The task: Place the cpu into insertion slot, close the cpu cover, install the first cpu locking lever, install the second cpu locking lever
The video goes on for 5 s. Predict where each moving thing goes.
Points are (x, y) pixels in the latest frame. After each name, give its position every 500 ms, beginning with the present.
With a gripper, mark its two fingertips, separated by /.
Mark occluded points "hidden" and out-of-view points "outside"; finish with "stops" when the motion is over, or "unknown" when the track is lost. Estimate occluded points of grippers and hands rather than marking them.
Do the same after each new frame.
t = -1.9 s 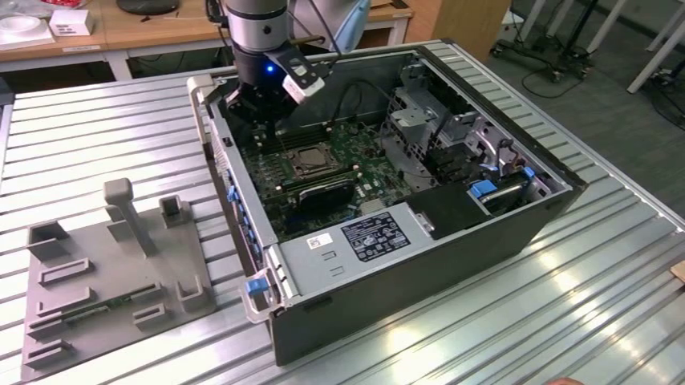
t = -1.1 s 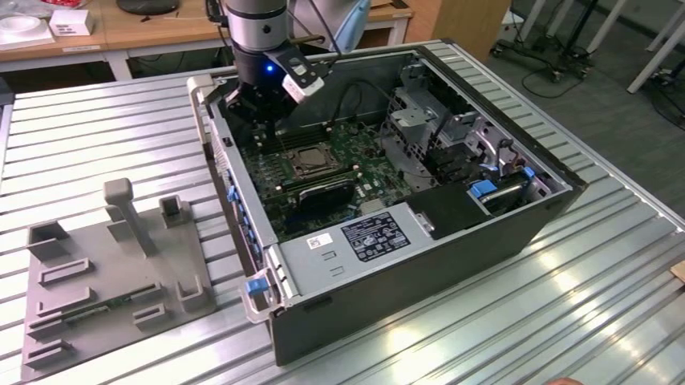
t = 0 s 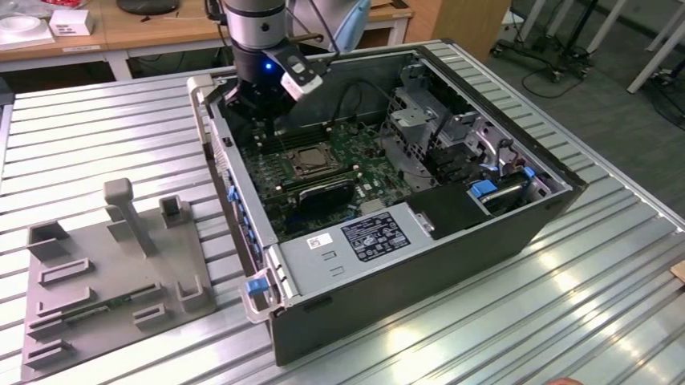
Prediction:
metal CPU locking lever: (278, 140) (278, 140) (278, 140) (278, 140) (278, 140) (279, 139) (280, 139) (283, 138) (286, 136) (294, 137) (301, 139)
gripper: (271, 137)/(271, 137) (271, 136)/(270, 137) (271, 136)/(270, 136) (271, 136)/(270, 136) (270, 136)/(270, 136) (272, 135)/(272, 135) (275, 134)/(275, 134) (278, 133)/(278, 133) (281, 133)/(281, 133) stops

